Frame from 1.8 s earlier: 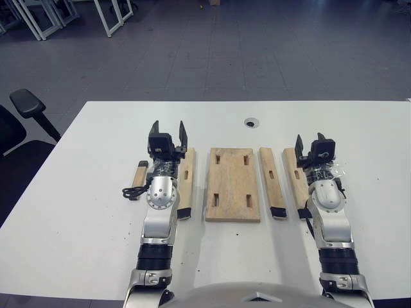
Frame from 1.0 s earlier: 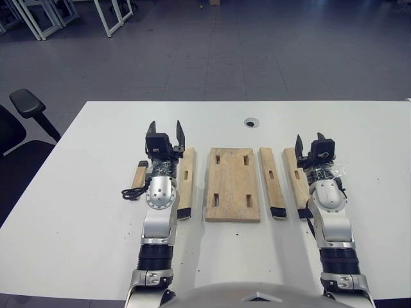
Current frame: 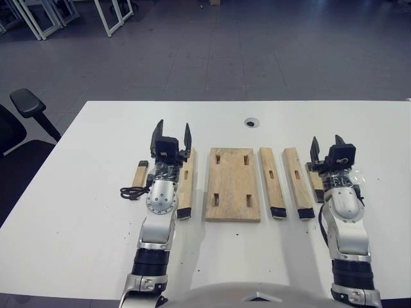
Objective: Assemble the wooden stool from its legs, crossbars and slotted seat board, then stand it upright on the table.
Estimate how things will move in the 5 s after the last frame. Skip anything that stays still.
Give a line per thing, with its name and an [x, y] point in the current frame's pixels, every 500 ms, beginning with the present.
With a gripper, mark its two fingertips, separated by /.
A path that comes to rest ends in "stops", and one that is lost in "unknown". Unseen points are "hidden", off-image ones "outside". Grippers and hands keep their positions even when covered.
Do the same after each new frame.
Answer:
short wooden crossbar: [316, 182] [316, 182] [316, 181] [308, 158] [277, 128] [249, 143] [245, 147] [208, 152] [163, 158] [151, 164] [153, 165]
left gripper: [162, 119]/[187, 123] [154, 125]/[179, 126] [147, 126]/[172, 127] [175, 125]/[192, 123] [231, 128]/[238, 124] [240, 126]/[249, 119] [236, 127]/[242, 123] [196, 134]/[201, 130] [147, 142]/[152, 138] [134, 149]/[140, 146] [142, 148]/[148, 145]
right gripper: [315, 136]/[336, 135] [311, 167]/[331, 166] [311, 186]/[326, 185] [305, 163]/[316, 161] [272, 133]/[284, 127] [247, 151]/[256, 142] [244, 157]/[253, 147] [249, 157]/[260, 147] [254, 157]/[268, 146] [257, 157]/[272, 147] [258, 157]/[272, 147]

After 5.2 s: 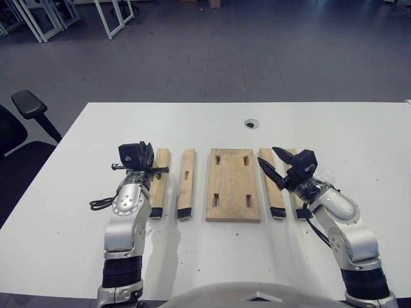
short wooden crossbar: [152, 164] [153, 157] [157, 152] [161, 152] [162, 152] [159, 153] [175, 143] [205, 125] [234, 107] [250, 99] [257, 97]
slotted wooden leg: [159, 183] [163, 178] [166, 175] [166, 175] [166, 175] [166, 175] [188, 166] [224, 151] [261, 135] [279, 130] [285, 131]
left gripper: [144, 145]/[150, 143] [147, 139]/[153, 138] [110, 37]/[127, 35] [155, 107]/[160, 104] [100, 38]/[116, 37] [132, 142]/[154, 141] [163, 179]/[185, 179] [193, 170]/[210, 174] [224, 162]/[235, 168] [234, 157]/[241, 165] [231, 154]/[235, 163]
right gripper: [258, 157]/[272, 147] [258, 156]/[272, 146] [258, 155]/[272, 146] [256, 153]/[271, 143] [257, 155]/[272, 146] [258, 158]/[273, 148] [259, 154]/[269, 146] [260, 145]/[262, 142] [261, 137]/[256, 138] stops

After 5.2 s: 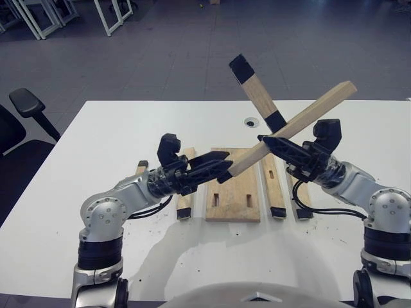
short wooden crossbar: [260, 97] [272, 102] [268, 103] [247, 115] [227, 125] [227, 123] [235, 119] [238, 118] [240, 118] [238, 119] [236, 120]
slotted wooden leg: [287, 132] [296, 131] [292, 127] [272, 131] [254, 132] [253, 128] [261, 125] [265, 124] [267, 124] [265, 125] [263, 126]
slotted wooden leg: [186, 183] [186, 183] [186, 184] [179, 182] [175, 182] stops
slotted wooden seat board: [232, 185] [231, 186] [228, 189] [218, 188] [212, 185] [215, 178] [221, 177] [224, 176] [226, 176] [224, 177] [222, 179]
left gripper: [229, 153]/[233, 162] [201, 159]/[216, 174] [204, 183]/[214, 205] [193, 174]/[199, 199] [188, 169]/[191, 193] [190, 162]/[195, 185] [196, 160]/[201, 183] [199, 160]/[203, 184] [200, 159]/[205, 182] [187, 159]/[197, 181] [175, 166]/[188, 185]
right gripper: [263, 138]/[258, 137] [272, 138]/[271, 136] [268, 135]/[271, 133] [252, 143]/[256, 137] [237, 148]/[244, 138] [237, 145]/[244, 135] [272, 134]/[282, 122] [269, 65]/[286, 54] [270, 9]/[292, 5] [294, 79]/[315, 77] [296, 159]/[317, 155]

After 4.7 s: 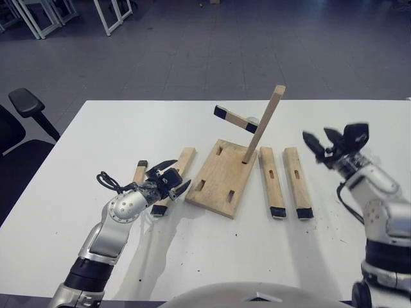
short wooden crossbar: [236, 119] [236, 120] [237, 121] [240, 120] [241, 119] [241, 118] [241, 118] [241, 118] [241, 118] [243, 124] [245, 133]
slotted wooden leg: [263, 125] [263, 126] [265, 124] [267, 118] [267, 114] [268, 114] [268, 114] [268, 114] [268, 114] [270, 119] [270, 125]
slotted wooden leg: [272, 183] [272, 183] [273, 183] [276, 182] [284, 180] [284, 180] [284, 180] [284, 180] [284, 180] [284, 180] [289, 178]
slotted wooden leg: [298, 183] [298, 183] [307, 180] [317, 136] [298, 43] [240, 81] [225, 101] [207, 106] [189, 107] [192, 123] [207, 140]
slotted wooden seat board: [222, 178] [222, 179] [229, 180] [245, 179] [252, 177] [252, 177] [252, 177] [252, 177] [252, 177] [254, 183] [263, 190]
left gripper: [177, 160]/[191, 180] [173, 170]/[187, 189] [185, 176]/[198, 194] [206, 174]/[219, 194] [211, 150]/[225, 167] [227, 103]/[240, 110] [239, 116]/[246, 123] [232, 116]/[238, 119] [207, 112]/[216, 115] [206, 127]/[215, 134] [218, 142]/[226, 150]
right gripper: [303, 132]/[324, 128] [291, 177]/[311, 173] [296, 191]/[316, 188] [308, 153]/[327, 151] [287, 79]/[312, 77] [251, 133]/[265, 121] [243, 150]/[255, 134] [239, 164]/[249, 143] [258, 181]/[265, 161] [274, 198]/[273, 177] [289, 201]/[282, 181]

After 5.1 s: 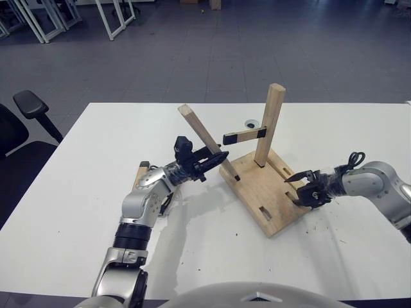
short wooden crossbar: [245, 135] [247, 133] [250, 136] [252, 140] [255, 142] [256, 142] [256, 141] [257, 139] [256, 139] [254, 141] [253, 141]
slotted wooden leg: [270, 126] [272, 123] [275, 125] [279, 127] [282, 129] [284, 129] [285, 128] [283, 127] [283, 127] [283, 130] [282, 132]
slotted wooden leg: [210, 143] [216, 148] [221, 147] [226, 146] [230, 145] [232, 144] [233, 142] [230, 141] [229, 141] [226, 139] [224, 138]
left gripper: [220, 145]/[229, 153] [226, 149]/[234, 159] [232, 149]/[237, 160] [237, 149]/[241, 161] [242, 149]/[244, 161] [243, 148]/[246, 160] [233, 151]/[240, 162] [209, 157]/[220, 170] [191, 45]/[215, 51] [210, 11]/[237, 13] [215, 27]/[240, 28]
right gripper: [293, 201]/[284, 181] [293, 198]/[285, 178] [271, 176]/[266, 154] [250, 153]/[248, 129] [233, 134]/[234, 109] [238, 132]/[243, 108] [249, 130]/[261, 106] [272, 128]/[291, 103] [294, 180]/[304, 158] [292, 200]/[297, 179] [286, 202]/[290, 182]

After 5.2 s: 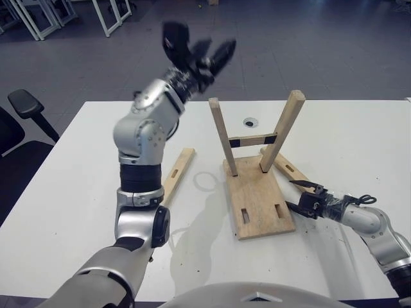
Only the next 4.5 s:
short wooden crossbar: hidden [139, 180] [139, 180] [145, 134] [187, 69] [248, 81] [249, 92] [258, 92] [295, 125] [311, 149]
slotted wooden seat board: [258, 197] [251, 198] [247, 198] stops
left gripper: [211, 39]/[235, 40] [116, 73]/[143, 72] [123, 185]/[141, 184] [134, 148]/[148, 151] [169, 88]/[183, 97] [221, 93]/[234, 109] [224, 102]/[235, 117] [220, 100]/[234, 122] [200, 118]/[217, 137] [190, 131]/[206, 146]
right gripper: [285, 201]/[289, 181] [277, 196]/[283, 175] [267, 176]/[278, 154] [259, 146]/[273, 128] [264, 98]/[272, 97] [270, 58]/[271, 69] [263, 56]/[277, 60] [275, 59]/[287, 61] [308, 100]/[318, 101] [318, 132]/[327, 130]

